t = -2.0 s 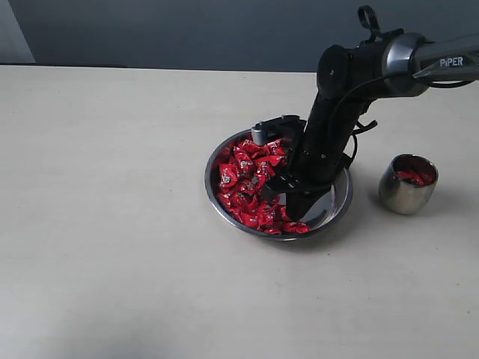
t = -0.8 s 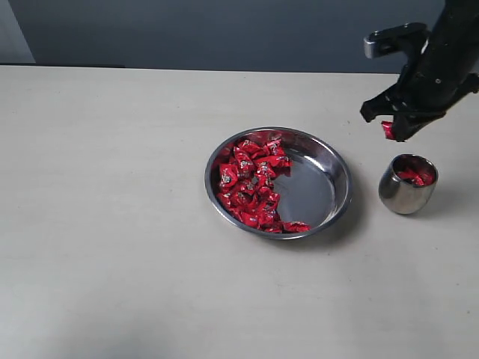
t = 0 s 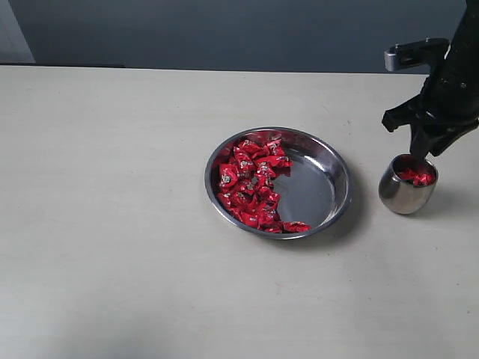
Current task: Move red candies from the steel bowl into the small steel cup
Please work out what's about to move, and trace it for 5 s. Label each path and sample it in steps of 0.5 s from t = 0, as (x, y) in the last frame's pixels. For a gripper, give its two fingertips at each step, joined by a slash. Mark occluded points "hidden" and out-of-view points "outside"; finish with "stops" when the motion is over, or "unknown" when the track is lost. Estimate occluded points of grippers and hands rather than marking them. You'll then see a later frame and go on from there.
red wrapped candy: (268, 216) (268, 216) (268, 216) (268, 216) (271, 213) (275, 208) (284, 208) (298, 213) (302, 214) (308, 204) (321, 178)
red wrapped candy: (269, 198) (269, 198) (269, 198) (269, 198) (270, 198) (271, 197) (274, 199) (280, 204) stops
red wrapped candy: (257, 203) (257, 203) (257, 203) (257, 203) (258, 201) (259, 198) (262, 197) (266, 197) stops
robot's right gripper: (412, 156)/(429, 151) (306, 152)/(321, 148) (272, 194)/(292, 187) (260, 207)/(280, 202) (252, 227)/(271, 221) (263, 221)/(266, 220) (273, 203)/(276, 202) (277, 208)/(294, 197) (289, 211)/(306, 199) (298, 213)/(300, 212) (304, 202)/(304, 202)

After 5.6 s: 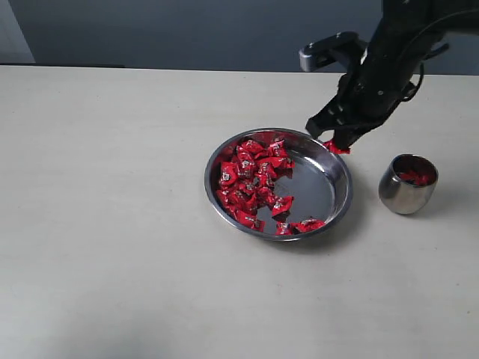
red wrapped candy: (337, 147) (382, 131) (407, 143) (414, 157) (416, 174) stops
robot's right gripper: (334, 146)/(334, 146) (376, 126)/(377, 126) (406, 143)/(406, 143) (417, 152)/(419, 152) (402, 154)/(419, 149) (294, 165)/(315, 161) (280, 204)/(300, 198) (277, 203)/(294, 199) (274, 201)/(291, 197) (275, 206)/(291, 203) (285, 204)/(285, 204)

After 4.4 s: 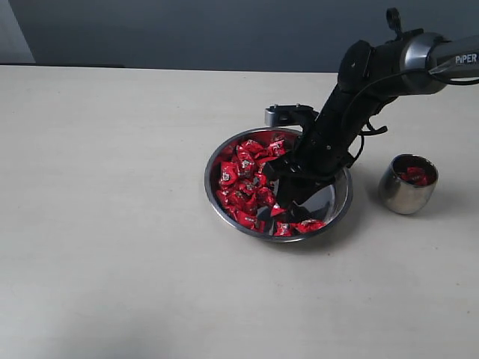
red wrapped candy: (281, 206) (280, 204) (298, 170) (361, 139) (410, 142) (406, 161) (403, 165) stops
robot's right gripper: (275, 207)/(292, 203) (283, 204)/(283, 204) (302, 166)/(302, 166) (387, 123)/(387, 123) (423, 139)/(423, 139) (419, 138)/(435, 133) (336, 130)/(350, 127) (286, 161)/(303, 155) (271, 165)/(287, 158) (260, 186)/(275, 179) (255, 195)/(271, 187)

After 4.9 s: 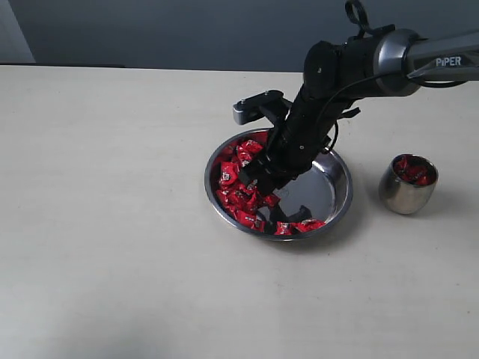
red wrapped candy: (267, 197) (267, 197) (263, 198) (287, 156) (337, 140) (405, 142) (412, 150) (419, 157) stops
robot's right gripper: (255, 195)/(271, 187) (257, 204)/(272, 196) (264, 205)/(267, 203) (274, 175)/(275, 174) (384, 122)/(387, 121) (411, 148)/(413, 148) (420, 160)/(426, 158) (412, 161)/(431, 156) (351, 122)/(367, 121) (280, 142)/(294, 137) (265, 164)/(278, 158)

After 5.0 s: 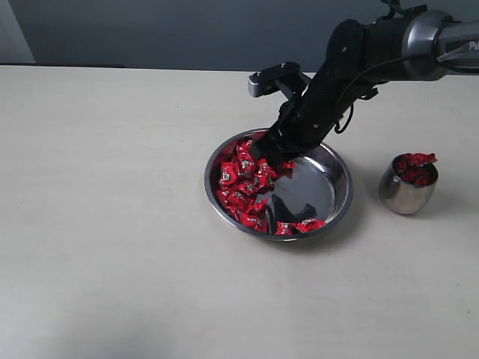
red wrapped candy: (263, 182) (263, 182) hidden (271, 174) (325, 136) (386, 141) (418, 147) hidden hidden hidden hidden
robot's right gripper: (265, 164)/(278, 158) (259, 179)/(272, 174) (253, 191)/(265, 185) (256, 180)/(266, 175) (328, 131)/(339, 128) (394, 144)/(406, 140) (409, 149)/(423, 144) (407, 154)/(420, 150) stops

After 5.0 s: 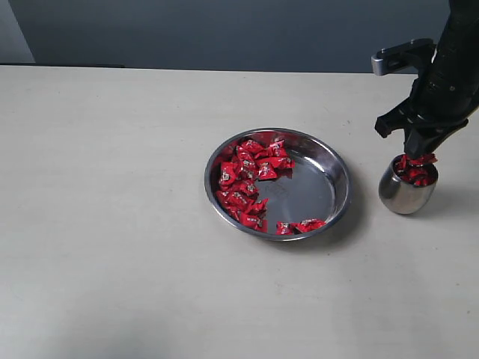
robot's right gripper: (407, 155)/(420, 151) (407, 156)/(421, 151) (408, 158)/(422, 153) (406, 167)/(421, 162) (404, 168)/(424, 161) (414, 104)/(420, 103) (464, 89)/(464, 89) outside outside outside outside

